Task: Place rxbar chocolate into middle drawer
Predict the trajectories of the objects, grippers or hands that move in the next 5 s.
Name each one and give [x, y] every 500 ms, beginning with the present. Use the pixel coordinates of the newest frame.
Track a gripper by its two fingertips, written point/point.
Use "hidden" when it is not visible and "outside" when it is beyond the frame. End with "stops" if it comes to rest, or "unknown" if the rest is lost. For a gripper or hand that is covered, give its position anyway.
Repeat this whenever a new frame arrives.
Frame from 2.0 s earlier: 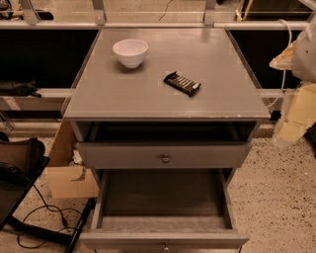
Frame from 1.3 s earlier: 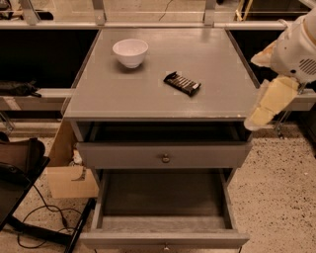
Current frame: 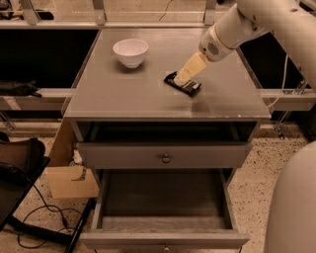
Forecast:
black rxbar chocolate bar: [182, 84] [182, 84] [182, 84] [182, 84] [182, 84] [181, 84] [181, 84] [197, 88] [242, 101] [269, 125] [260, 171]
robot gripper with yellow fingers: [177, 83]/[199, 45] [176, 88]/[197, 54] [173, 94]/[193, 62] [171, 96]/[187, 68] [173, 91]/[183, 74] [174, 88]/[180, 78] [174, 88]/[180, 78] [190, 92]/[196, 81] [233, 104]/[239, 91] [259, 127]/[265, 113] [251, 173]/[260, 157]

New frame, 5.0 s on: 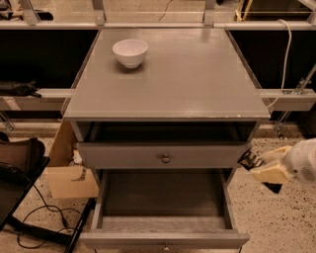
black rxbar chocolate bar: [260, 171] [241, 181] [236, 186] [218, 192] [194, 204] [183, 206] [178, 206] [177, 208] [174, 213] stops
robot gripper with yellow fingers: [251, 173]/[260, 157] [233, 182]/[241, 168] [228, 187]/[236, 173] [211, 193]/[217, 180] [188, 208]/[193, 194] [177, 208]/[182, 195] [172, 209]/[178, 196] [173, 213]/[181, 193] [172, 225]/[188, 184] [187, 227]/[198, 182] [202, 229]/[209, 179]

